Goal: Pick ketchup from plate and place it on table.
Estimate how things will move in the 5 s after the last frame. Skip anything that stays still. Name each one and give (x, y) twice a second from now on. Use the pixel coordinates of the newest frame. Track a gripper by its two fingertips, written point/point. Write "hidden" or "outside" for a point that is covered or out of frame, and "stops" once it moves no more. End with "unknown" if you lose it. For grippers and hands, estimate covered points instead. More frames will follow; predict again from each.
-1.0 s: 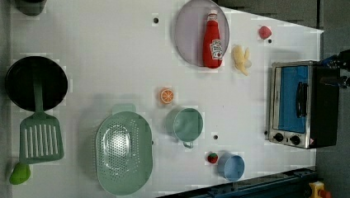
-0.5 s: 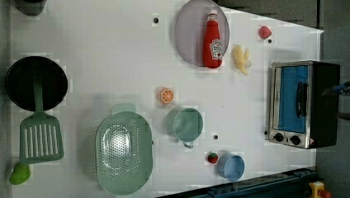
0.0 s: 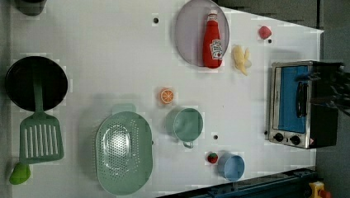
red ketchup bottle: (212, 42) (212, 42) (212, 42) (212, 42) (214, 42) (213, 40) (213, 36) (225, 33) (246, 33) (302, 43) (293, 78)
black two-finger gripper: (294, 79)/(310, 101) (247, 76)/(266, 90) (235, 63)/(254, 71) (226, 40)/(245, 45) (204, 48)/(221, 49) (198, 48)/(211, 47) (201, 43)/(212, 42) (212, 40)/(223, 40) (232, 40)/(243, 41) (284, 48)/(294, 50) (277, 82)/(287, 83)

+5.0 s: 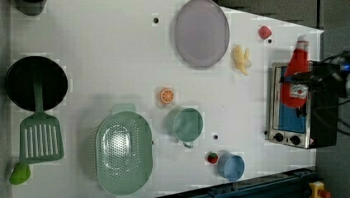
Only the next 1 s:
red ketchup bottle: (296, 76) (263, 92) (236, 104)
black two-finger gripper: (280, 80)/(290, 81) (252, 96)/(262, 97) (230, 107)/(240, 108)

